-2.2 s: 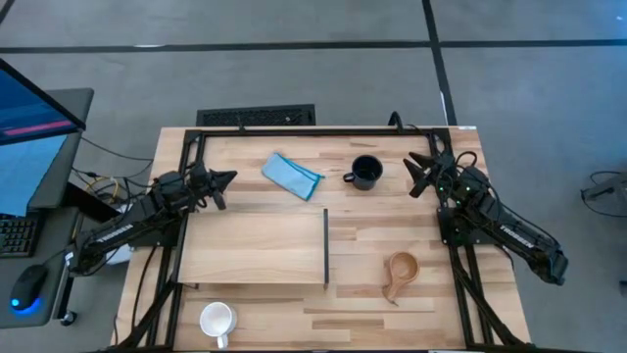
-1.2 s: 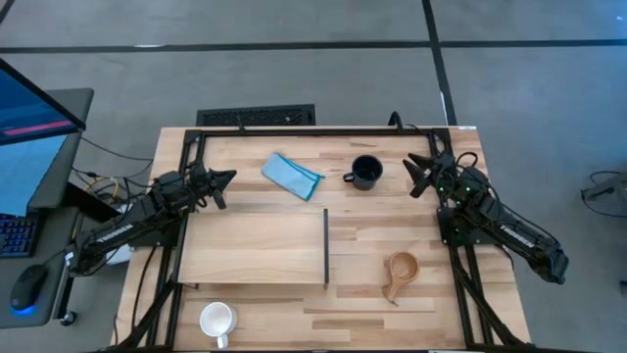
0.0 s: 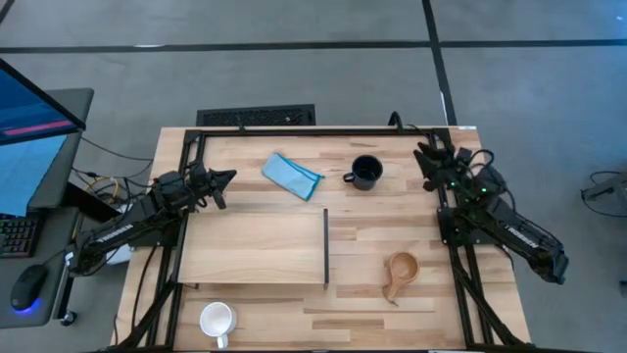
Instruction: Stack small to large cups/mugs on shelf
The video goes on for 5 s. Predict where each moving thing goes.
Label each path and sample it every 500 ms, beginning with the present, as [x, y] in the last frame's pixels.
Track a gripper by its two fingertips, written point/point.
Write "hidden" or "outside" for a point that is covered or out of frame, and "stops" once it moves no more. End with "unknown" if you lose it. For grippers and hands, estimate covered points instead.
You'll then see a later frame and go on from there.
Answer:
wooden cup with handle: [402, 274] [402, 274] [402, 274] [402, 274] [402, 274] [402, 274] [402, 274] [402, 274] [402, 274] [401, 273] [403, 260]
robot's right gripper: [414, 151]/[419, 143] [432, 144]/[435, 130] [408, 138]/[411, 123] [404, 172]/[403, 158] [402, 206]/[403, 193] [403, 234]/[403, 217] [394, 258]/[397, 242] [408, 260]/[415, 247] [405, 260]/[412, 249] [408, 255]/[409, 254] [407, 250]/[408, 249]

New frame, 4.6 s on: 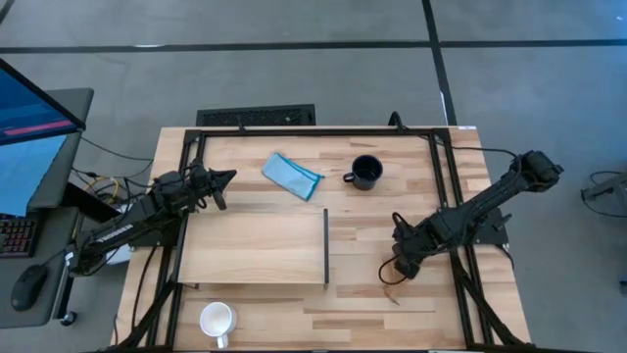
wooden cup with handle: [401, 273] [404, 256] [383, 235] [361, 214] [335, 207] [319, 233] [307, 239] [301, 239] [300, 237] [301, 239] [302, 243]
robot's right gripper: [409, 256]/[410, 255] [408, 243]/[409, 241] [406, 201]/[407, 199] [381, 180]/[382, 177] [339, 188]/[339, 186] [319, 212]/[318, 210] [305, 220]/[305, 218] [300, 218]/[300, 216] [301, 218]/[301, 215] [305, 218]/[305, 216] [305, 227]/[305, 225]

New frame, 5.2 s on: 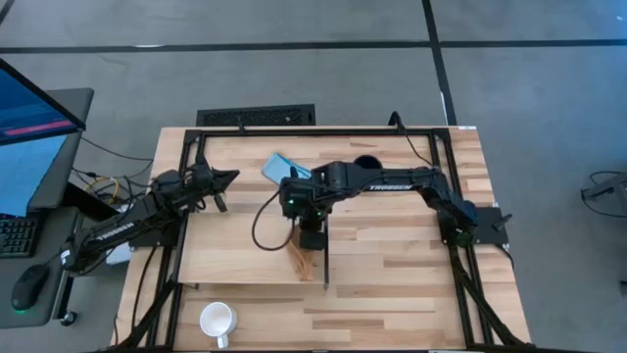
robot's right gripper: [304, 228]/[304, 226] [305, 224]/[305, 222] [305, 225]/[305, 221] [305, 225]/[305, 221] [305, 225]/[305, 221] [304, 227]/[305, 217] [303, 224]/[303, 211] [306, 219]/[306, 206] [326, 165]/[329, 150] [351, 142]/[355, 128] [375, 136]/[382, 125]

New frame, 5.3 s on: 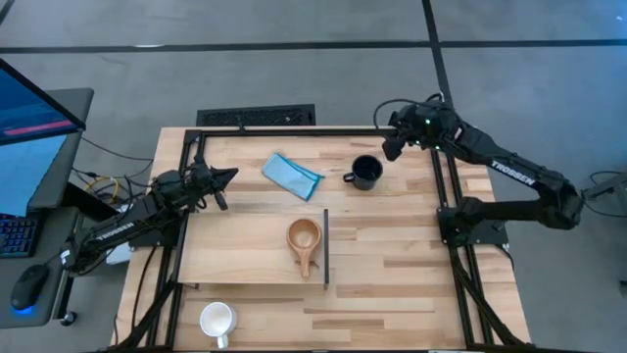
black mug: [365, 173] [365, 173] [365, 173] [365, 173] [364, 174] [363, 176] [364, 176] [363, 176] [363, 176] [350, 174] [335, 175]
robot's right gripper: [380, 131]/[388, 123] [370, 150]/[378, 142] [369, 160]/[376, 154] [373, 162]/[378, 158] [371, 167]/[376, 163] [374, 169]/[378, 165] [375, 169]/[377, 167] [375, 168]/[377, 167] [372, 164]/[373, 163] [358, 160]/[359, 159] [342, 162]/[343, 161]

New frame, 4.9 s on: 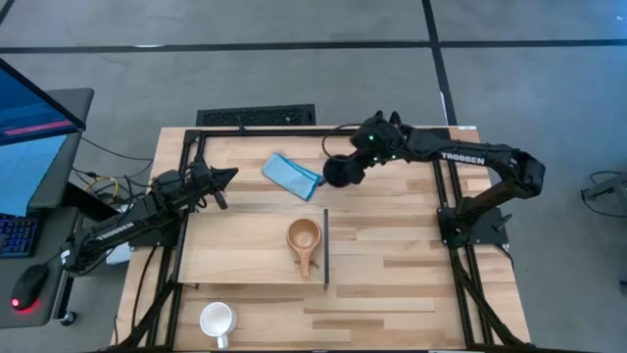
black mug: [338, 172] [323, 187] [310, 197] [303, 198] stops
robot's right gripper: [346, 160]/[346, 159] [328, 176]/[329, 175] [310, 185]/[310, 184] [307, 183]/[308, 182] [306, 188]/[306, 187] [305, 186]/[307, 183] [305, 188]/[306, 185] [306, 190]/[309, 182] [297, 182]/[301, 170] [312, 157]/[316, 143] [347, 140]/[354, 128]

